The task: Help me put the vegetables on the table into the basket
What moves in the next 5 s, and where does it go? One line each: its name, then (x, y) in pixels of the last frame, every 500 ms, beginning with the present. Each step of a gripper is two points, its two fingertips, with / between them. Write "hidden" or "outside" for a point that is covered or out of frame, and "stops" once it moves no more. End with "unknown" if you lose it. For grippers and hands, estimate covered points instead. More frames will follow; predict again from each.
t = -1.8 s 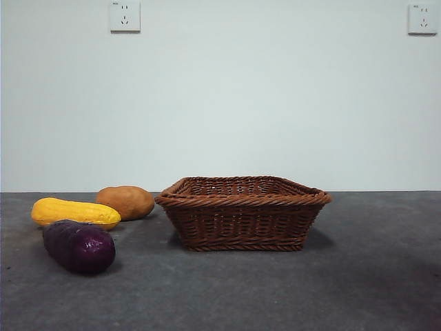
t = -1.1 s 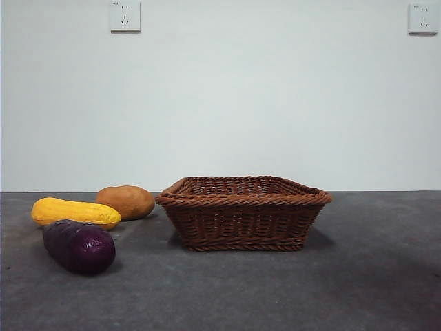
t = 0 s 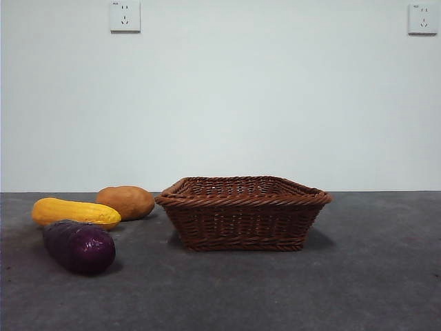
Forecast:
brown wicker basket: (243, 212) (243, 212) (243, 212) (243, 212) (243, 212) (243, 212) (255, 173) (302, 35) (326, 6) (332, 7) (333, 8)
left gripper: outside outside outside outside outside outside (0, 34)/(34, 14) (10, 118)/(75, 92) (11, 161)/(83, 137) (12, 203)/(82, 178) (16, 227)/(85, 200)
right gripper: outside outside outside (303, 54)/(354, 90) (267, 174)/(321, 190) (281, 193)/(299, 196) (284, 155)/(294, 155) outside outside outside outside

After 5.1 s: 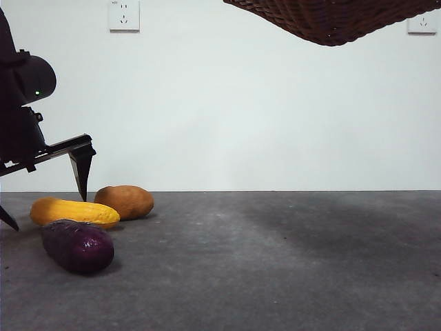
brown wicker basket: (333, 8) (334, 9) (334, 11) (339, 70) (328, 145) (247, 159) (226, 161) (246, 157) (278, 104) (305, 63) (319, 63)
yellow corn cob: (75, 214) (75, 214) (83, 213) (67, 162) (67, 41) (156, 25) (233, 99) (252, 128) (281, 89) (324, 48) (335, 48)
left gripper: (17, 230)/(85, 203) (30, 223)/(70, 204) (43, 220)/(77, 202) (32, 164)/(64, 150) (41, 39)/(70, 33) (134, 30)/(172, 10) (205, 106)/(243, 82) (170, 82)/(211, 45) (117, 75)/(149, 57) (108, 141)/(129, 144) (117, 194)/(133, 202)
right gripper: outside outside outside (371, 91)/(380, 91) (354, 115)/(364, 115) (289, 123)/(300, 123) (275, 121)/(286, 122) (288, 121)/(299, 122) (304, 74)/(315, 75) (328, 36)/(338, 36) (346, 36)/(356, 36)

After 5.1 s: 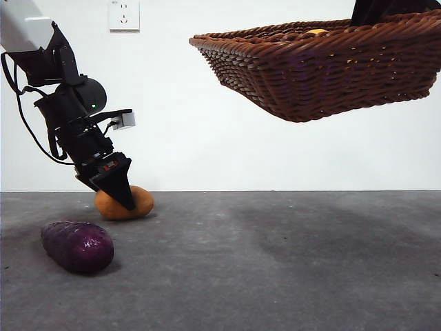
brown wicker basket: (321, 65) (329, 71) (323, 166) (290, 156) (282, 156) (311, 135) (329, 130) (325, 125) (326, 125) (334, 140) (307, 148)
yellow corn cob: (333, 50) (341, 58) (323, 145) (290, 139) (276, 137) (303, 121) (325, 114) (324, 109) (326, 110) (337, 123) (299, 129)
orange-brown potato: (125, 203) (129, 188) (149, 86) (223, 94) (236, 114) (269, 104) (286, 98) (282, 93) (282, 93) (291, 108) (262, 114)
purple eggplant: (79, 247) (79, 247) (79, 247) (79, 247) (79, 247) (79, 247) (79, 247) (79, 247) (80, 237) (86, 175) (80, 39)
left gripper: (117, 200)/(133, 209) (119, 183)/(139, 191) (124, 86)/(157, 78) (203, 91)/(237, 95) (211, 105)/(255, 100) (105, 74)/(167, 61) (25, 150)/(109, 145) (25, 227)/(118, 210) (26, 245)/(112, 232) (66, 172)/(109, 173) (62, 32)/(102, 33)
right gripper: (348, 37)/(358, 37) (353, 47)/(364, 47) (343, 138)/(353, 137) (311, 123)/(322, 123) (304, 122)/(315, 122) (329, 113)/(340, 113) (347, 107)/(357, 107) (346, 101)/(357, 102) (347, 101)/(358, 102) (356, 115)/(366, 115) (324, 123)/(334, 123)

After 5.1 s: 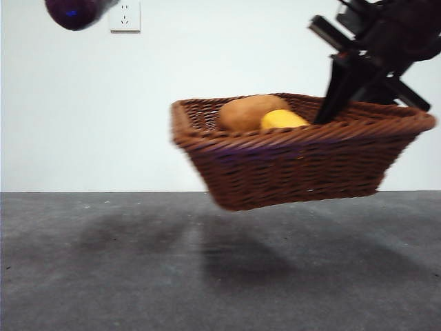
brown wicker basket: (300, 149) (251, 142) (251, 148) (253, 148) (275, 149) (371, 179) (365, 219) (358, 221) stops
yellow corn cob: (288, 130) (257, 124) (262, 128) (264, 128) (283, 131) (386, 165) (374, 209) (367, 210) stops
orange-brown potato: (254, 115) (231, 111) (236, 115) (234, 116) (251, 120) (348, 152) (334, 193) (326, 195) stops
purple eggplant: (78, 7) (167, 84) (195, 125) (196, 144) hidden (334, 185) hidden hidden hidden hidden hidden
left gripper: (59, 0)/(100, 0) (146, 85)/(189, 82) (171, 128)/(223, 99) (96, 45)/(133, 2) outside outside outside outside outside outside outside
right gripper: (315, 124)/(325, 124) (297, 113)/(308, 114) (296, 116)/(307, 117) (297, 118)/(307, 119) (319, 119)/(329, 119) (409, 159)/(419, 159) (393, 203)/(403, 204) (381, 204)/(394, 205) (372, 88)/(416, 108) outside outside

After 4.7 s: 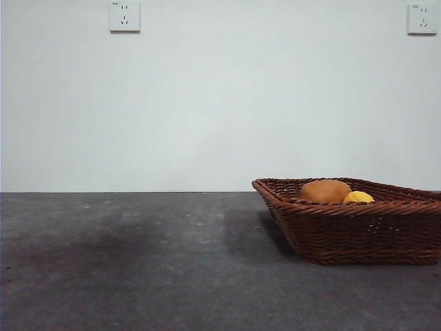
right gripper: outside outside outside (436, 27)/(440, 49) (424, 31)/(440, 53) (413, 26)/(440, 48) (410, 25)/(440, 47) outside outside outside outside

